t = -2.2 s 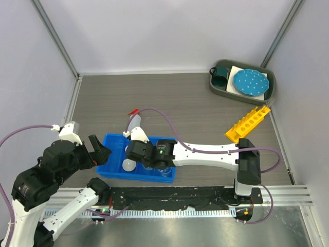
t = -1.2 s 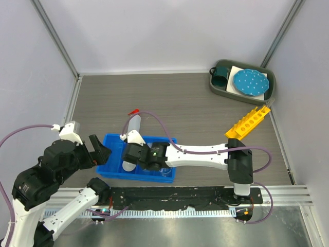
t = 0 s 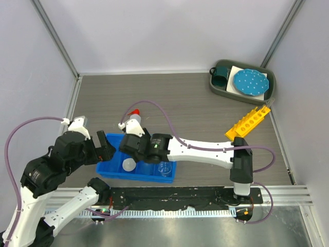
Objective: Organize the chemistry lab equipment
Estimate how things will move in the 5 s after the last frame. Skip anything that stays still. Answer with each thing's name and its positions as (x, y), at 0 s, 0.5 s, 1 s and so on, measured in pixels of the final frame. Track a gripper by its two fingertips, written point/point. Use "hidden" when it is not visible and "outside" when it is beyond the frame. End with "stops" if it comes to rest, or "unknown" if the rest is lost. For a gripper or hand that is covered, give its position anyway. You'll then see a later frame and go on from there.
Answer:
wash bottle with red nozzle: (134, 123) (134, 123) (134, 123) (134, 123) (134, 123) (134, 123) (133, 123) (127, 122) (121, 123) (115, 133) (112, 147)
robot's left gripper: (95, 152)/(115, 148) (95, 151)/(116, 148) (106, 141)/(127, 140) (121, 129)/(139, 129) (125, 122)/(142, 122) (125, 124)/(141, 125) (125, 125)/(139, 127) (124, 125)/(132, 126) (114, 114)/(124, 116) (109, 132)/(120, 133) (106, 147)/(117, 146)
robot's right gripper: (138, 151)/(148, 144) (137, 118)/(148, 116) (151, 116)/(162, 116) (167, 113)/(179, 113) (169, 121)/(181, 120) (170, 124)/(183, 122) (170, 125)/(182, 123) (170, 126)/(182, 124) (171, 125)/(184, 123) (174, 126)/(186, 124) (175, 127)/(188, 125)

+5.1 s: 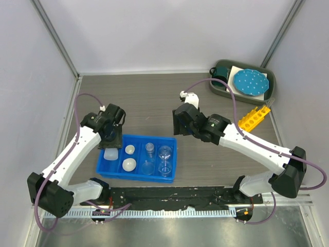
wash bottle with red nozzle: (112, 149) (112, 153) (112, 156) (112, 159) (112, 160) (112, 160) (112, 160) (112, 163) (117, 151) (125, 133) (131, 127)
blue compartment tray: (137, 157) (137, 157) (137, 157) (137, 157) (137, 157) (137, 157) (137, 158) (137, 160) (142, 148) (149, 133) (154, 129)
small white crucible: (130, 150) (130, 150) (130, 150) (130, 150) (130, 150) (130, 150) (129, 150) (129, 152) (133, 141) (140, 126) (146, 121)
white evaporating dish: (129, 165) (129, 165) (129, 165) (129, 165) (129, 165) (129, 165) (129, 165) (129, 167) (133, 155) (139, 139) (145, 134)
clear conical flask: (149, 160) (149, 160) (149, 160) (149, 160) (149, 160) (149, 160) (149, 160) (149, 160) (152, 149) (158, 134) (163, 130)
clear round glass flask: (165, 153) (165, 153) (165, 153) (165, 153) (165, 153) (165, 153) (165, 153) (164, 153) (168, 143) (173, 130) (178, 127)
clear glass beaker: (165, 168) (165, 168) (165, 168) (165, 168) (165, 168) (165, 168) (165, 168) (166, 167) (169, 156) (173, 143) (178, 139)
robot's left gripper: (106, 149)/(117, 148) (105, 154)/(118, 153) (106, 156)/(119, 155) (105, 155)/(120, 155) (105, 147)/(124, 145) (103, 144)/(124, 142) (101, 144)/(122, 142) (101, 144)/(122, 143) (101, 144)/(122, 143) (102, 146)/(123, 145) (105, 147)/(125, 146)
robot's right gripper: (175, 127)/(188, 126) (173, 130)/(185, 128) (171, 131)/(183, 129) (170, 131)/(182, 129) (170, 132)/(182, 130) (173, 145)/(184, 143) (171, 148)/(181, 147) (172, 146)/(175, 146) (172, 140)/(175, 140) (183, 123)/(185, 124) (193, 120)/(196, 120)

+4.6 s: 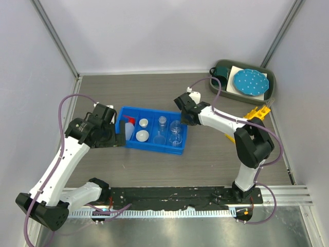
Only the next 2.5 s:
wash bottle with red nozzle: (129, 129) (132, 126) (135, 123) stops
blue compartment tray: (152, 130) (155, 128) (159, 126) stops
small white crucible: (143, 123) (147, 121) (151, 119) stops
white evaporating dish: (142, 136) (146, 133) (149, 131) stops
clear conical flask: (161, 131) (164, 130) (167, 128) stops
clear round glass flask: (176, 128) (179, 127) (183, 126) stops
clear glass beaker: (176, 140) (179, 139) (181, 138) stops
robot's left gripper: (103, 146)/(124, 144) (105, 147)/(125, 146) (104, 148)/(125, 146) (103, 141)/(124, 139) (103, 127)/(124, 125) (96, 122)/(116, 119)
robot's right gripper: (186, 121)/(188, 122) (194, 120)/(196, 121) (193, 122)/(202, 123) (192, 99)/(210, 102) (201, 91)/(221, 95) (191, 88)/(212, 87)

